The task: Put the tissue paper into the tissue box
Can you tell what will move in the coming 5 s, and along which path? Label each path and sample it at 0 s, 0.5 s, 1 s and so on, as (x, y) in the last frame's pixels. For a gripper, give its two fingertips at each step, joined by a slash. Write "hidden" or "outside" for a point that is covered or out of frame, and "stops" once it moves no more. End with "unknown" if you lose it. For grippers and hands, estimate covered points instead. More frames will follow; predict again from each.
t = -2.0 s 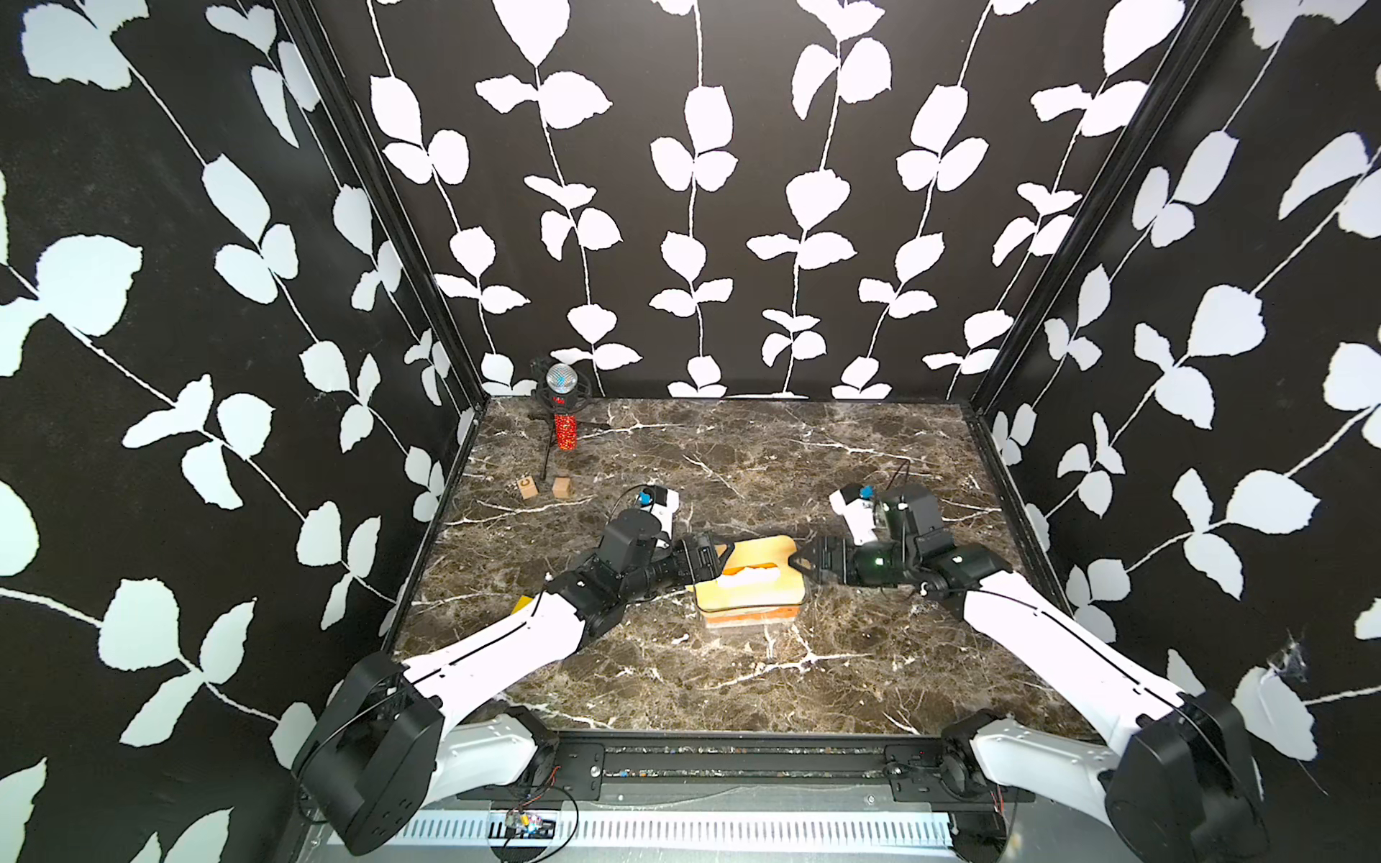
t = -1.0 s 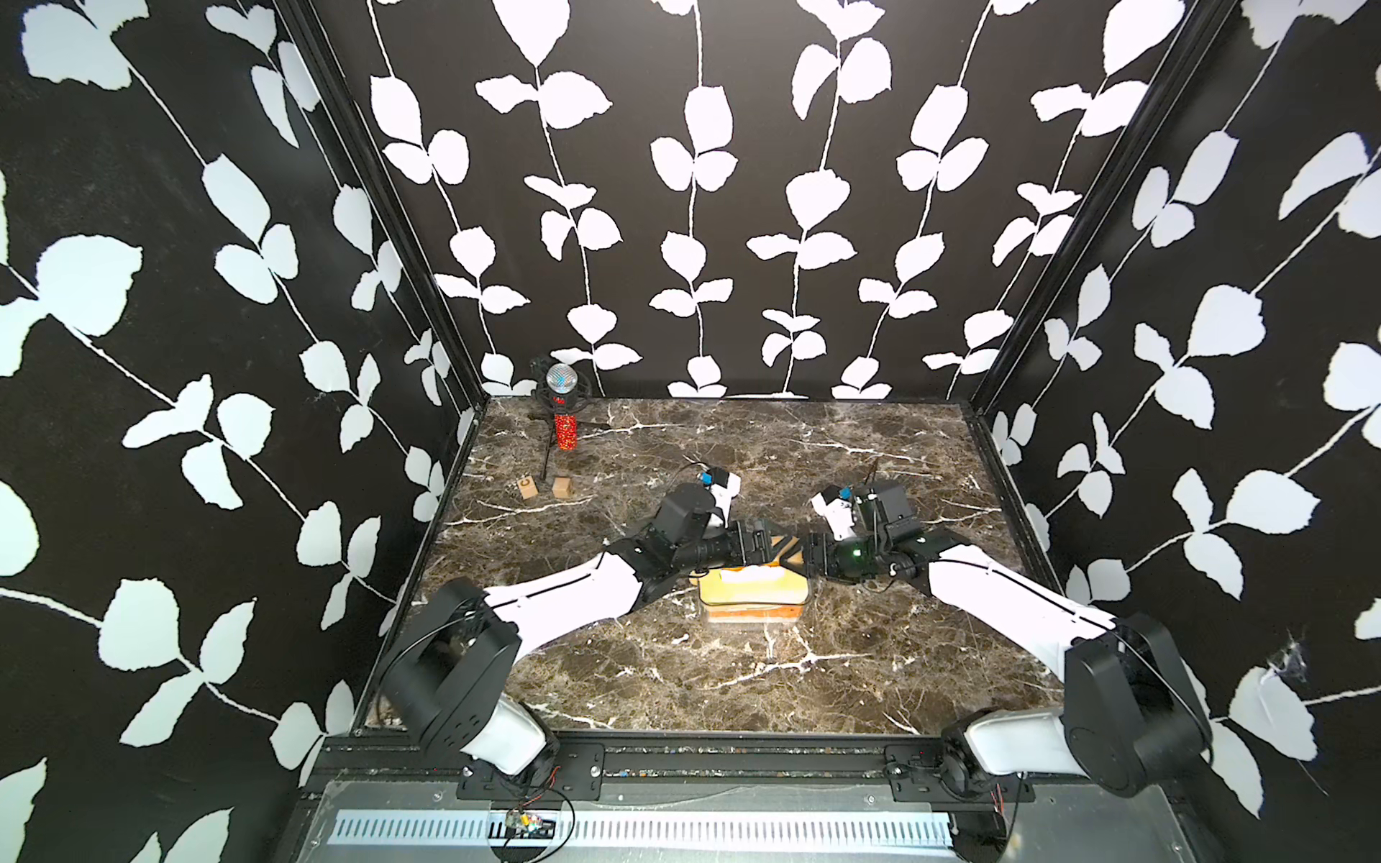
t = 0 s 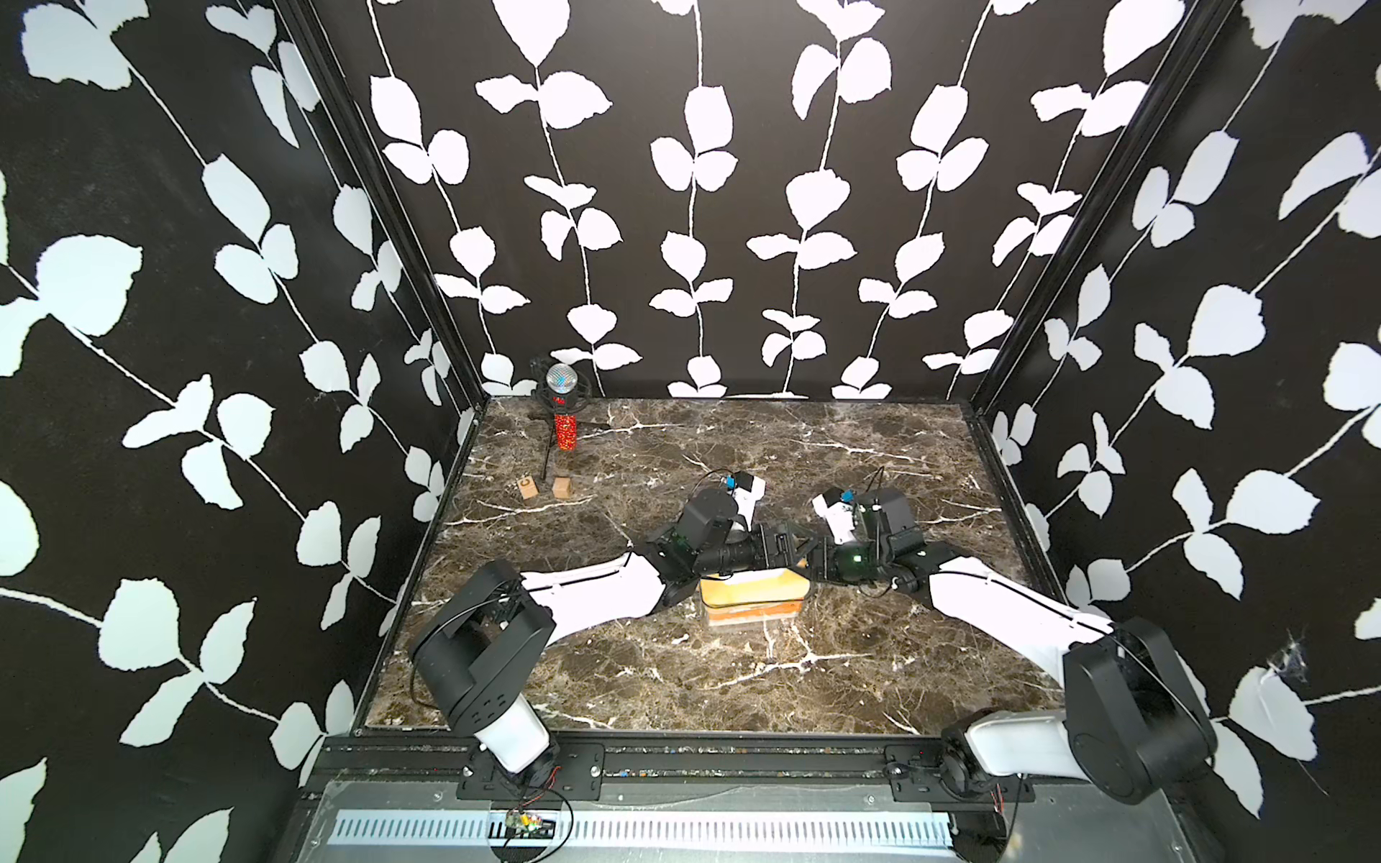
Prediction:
orange tissue pack: (753, 578) (749, 578) (744, 578) (743, 578) (740, 578) (738, 578) (736, 576) (732, 570) (727, 567) stops
clear plastic tissue box: (753, 589) (747, 589) (742, 589) (741, 587) (738, 587) (736, 587) (736, 587) (730, 580) stops
robot's left gripper: (780, 546)/(817, 541) (779, 544)/(817, 538) (782, 542)/(818, 537) (783, 542)/(819, 537) (772, 540)/(811, 540) (767, 539)/(808, 540) (761, 536)/(800, 533) (773, 535)/(807, 528) (775, 533)/(807, 525) (745, 499)/(781, 494) (748, 518)/(785, 512)
robot's right gripper: (784, 563)/(798, 566) (781, 558)/(792, 560) (780, 557)/(787, 559) (780, 557)/(785, 558) (780, 557)/(784, 559) (790, 572)/(805, 579) (775, 567)/(793, 574) (770, 566)/(784, 570) (765, 565)/(782, 568) (759, 541)/(782, 545) (757, 539)/(779, 542)

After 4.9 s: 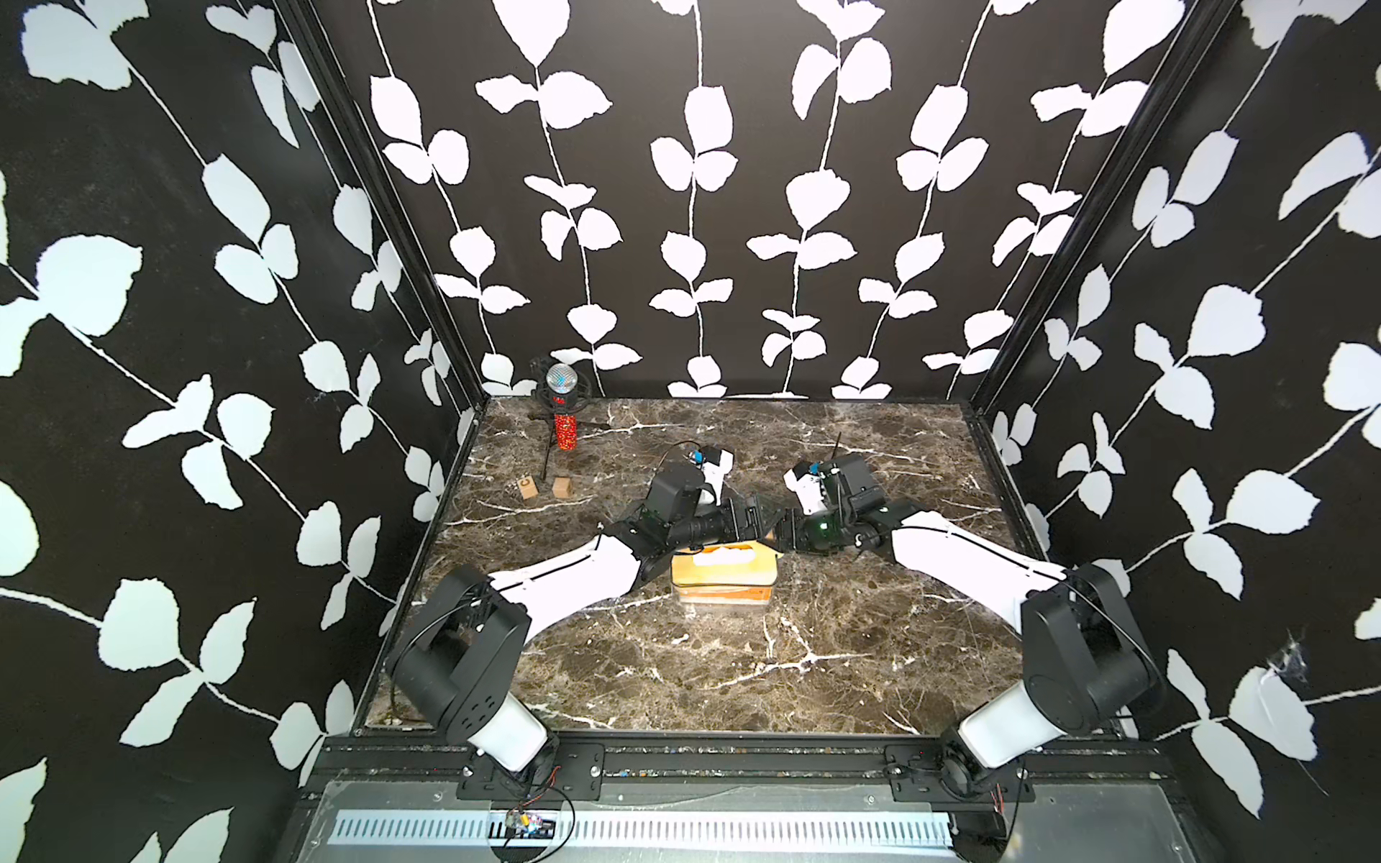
robot's left gripper: (746, 517)/(784, 511) (749, 525)/(782, 515) (747, 527)/(782, 518) (738, 532)/(776, 525) (745, 547)/(784, 538) (750, 539)/(788, 528) (749, 533)/(788, 524) (735, 506)/(772, 499) (729, 509)/(769, 505) (691, 488)/(731, 480) (675, 496)/(714, 484)
robot's right gripper: (757, 538)/(781, 541) (754, 536)/(768, 539) (751, 540)/(771, 545) (751, 544)/(772, 549) (753, 553)/(770, 560) (755, 546)/(768, 551) (755, 548)/(762, 551) (750, 554)/(754, 557) (750, 555)/(764, 568) (749, 535)/(772, 551) (740, 526)/(760, 539)

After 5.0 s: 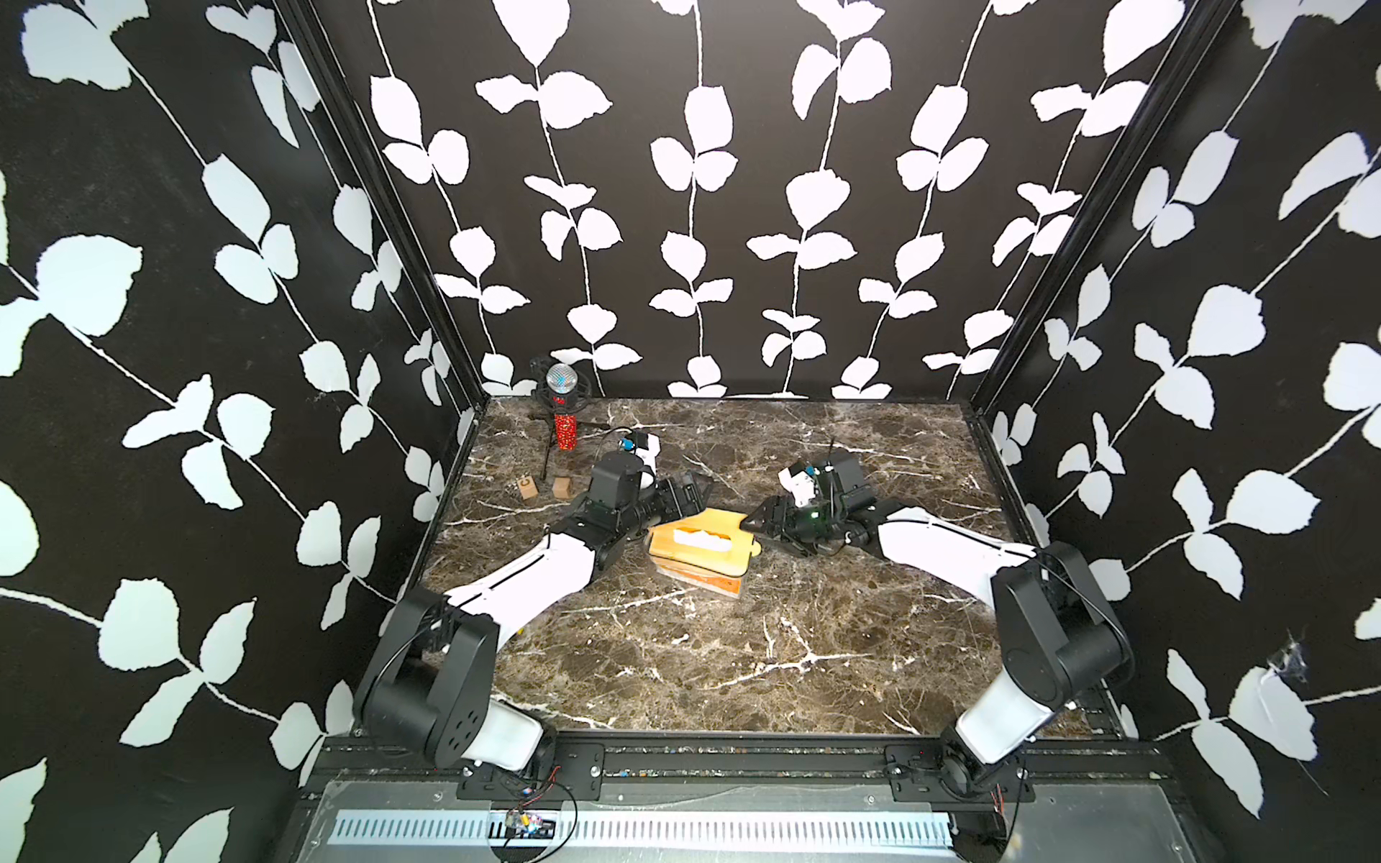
robot's left gripper: (674, 494)/(713, 483) (681, 505)/(718, 493) (679, 508)/(715, 495) (654, 487)/(696, 477) (653, 499)/(694, 490) (657, 494)/(696, 484) (655, 490)/(692, 479) (654, 499)/(691, 486) (685, 516)/(722, 504) (699, 547)/(734, 533) (724, 543)/(759, 531)
robot's right gripper: (740, 526)/(761, 540) (743, 527)/(755, 534) (734, 527)/(753, 540) (732, 531)/(747, 542) (730, 540)/(745, 551) (731, 543)/(741, 551) (730, 542)/(737, 549) stops

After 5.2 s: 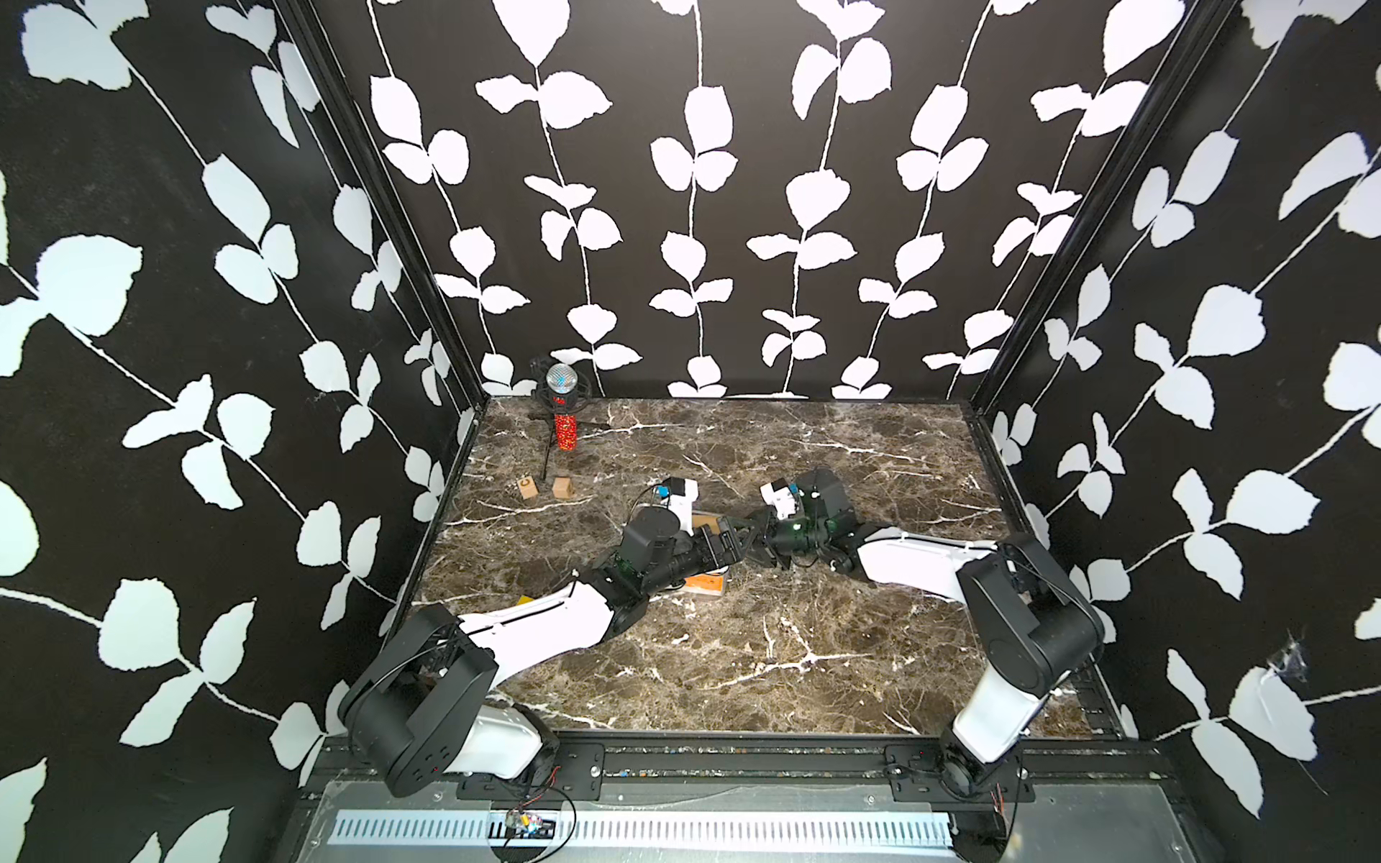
robot's left gripper: (724, 540)/(758, 528) (715, 544)/(753, 534) (709, 543)/(749, 535) (715, 538)/(753, 529) (712, 539)/(751, 530) (643, 484)/(685, 476) (595, 505)/(640, 491) (590, 520)/(635, 505) (580, 521)/(626, 505) stops
robot's right gripper: (720, 537)/(729, 548) (727, 543)/(740, 557) (724, 547)/(733, 558) (718, 550)/(724, 557) (716, 553)/(726, 564) (722, 537)/(743, 542) (671, 545)/(690, 528) (675, 567)/(689, 551) (672, 558)/(686, 541) (674, 555)/(677, 551) (674, 551)/(676, 549)

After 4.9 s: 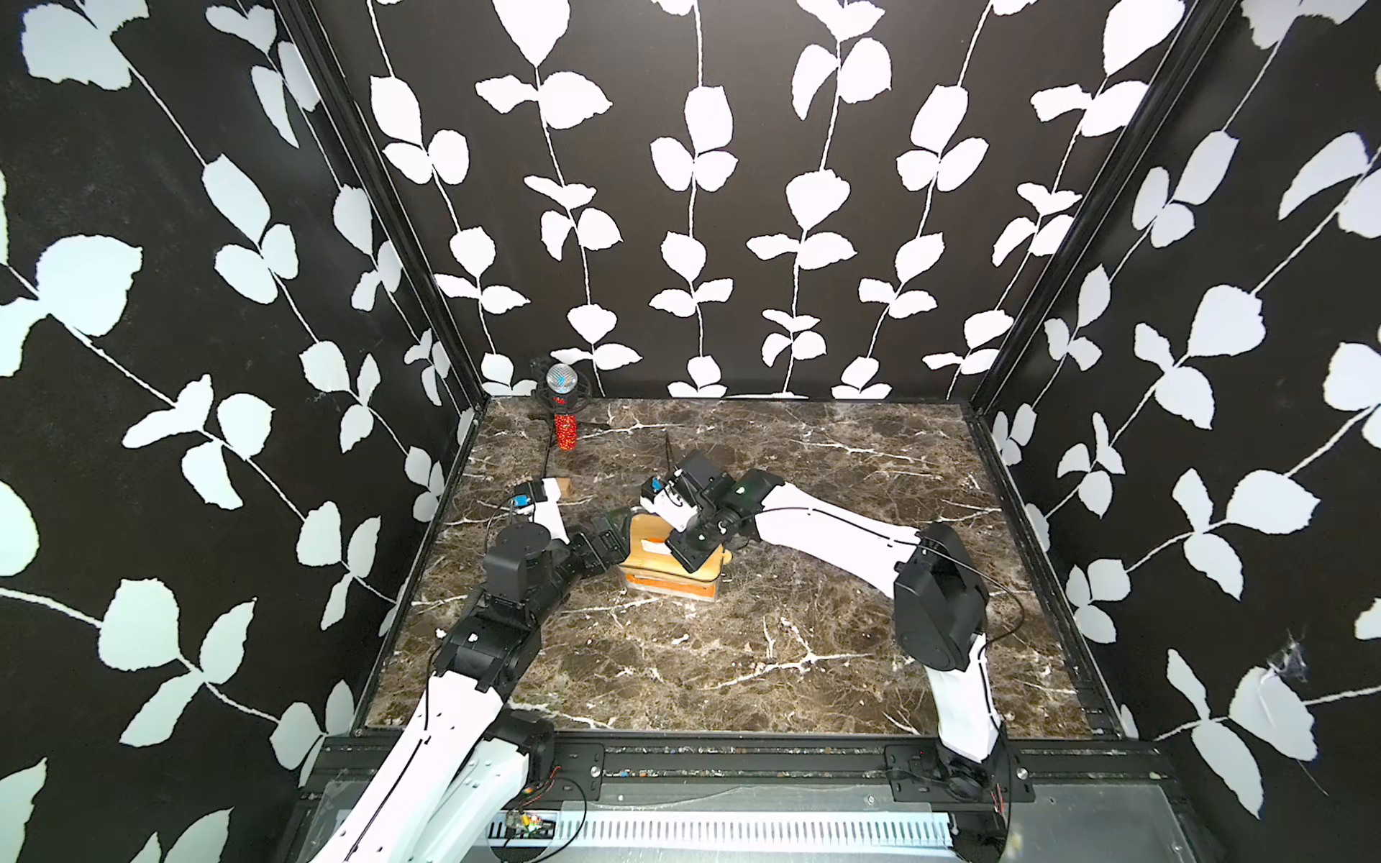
robot's right gripper: (675, 552)/(676, 550) (672, 547)/(673, 546) (674, 532)/(677, 531) (665, 526)/(685, 513) (671, 548)/(684, 531) (678, 548)/(679, 546) (677, 531)/(678, 530) (674, 523)/(692, 513) (668, 545)/(681, 530) (676, 541)/(682, 533) (679, 530)/(680, 529)

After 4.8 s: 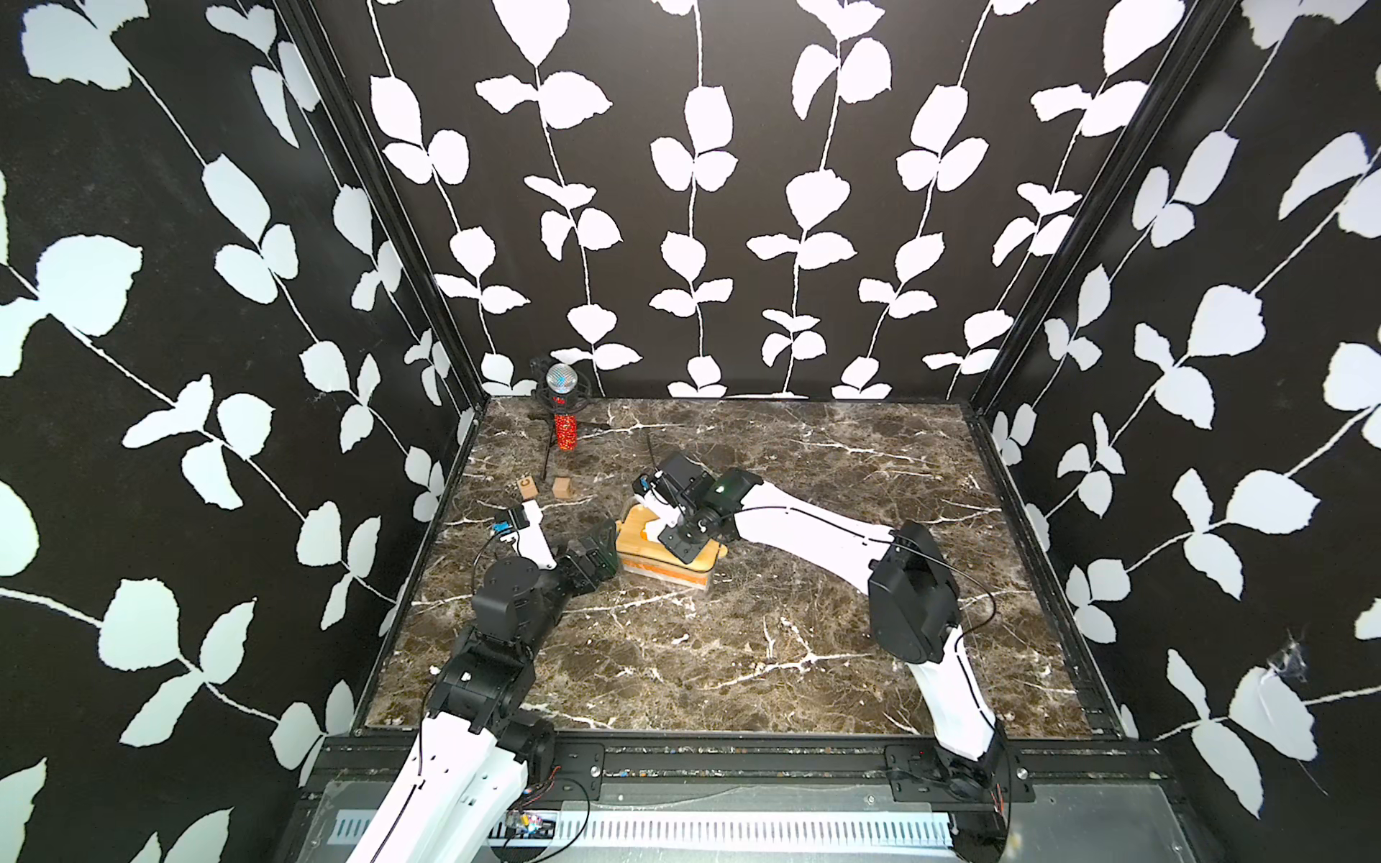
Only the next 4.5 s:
robot's left gripper: (566, 539)/(611, 522) (566, 540)/(611, 523) (566, 540)/(611, 524) (564, 540)/(610, 524) (564, 540)/(610, 524) (564, 542)/(610, 525) (528, 524)/(588, 513) (511, 539)/(569, 534) (505, 527)/(561, 521) (524, 509)/(578, 507)
robot's right gripper: (679, 536)/(681, 534) (677, 507)/(679, 505) (665, 526)/(683, 512) (678, 535)/(684, 530) (679, 530)/(680, 529) (672, 515)/(681, 510) (712, 491)/(755, 469) (859, 504)/(917, 500) (897, 535)/(953, 539) (896, 523)/(950, 526)

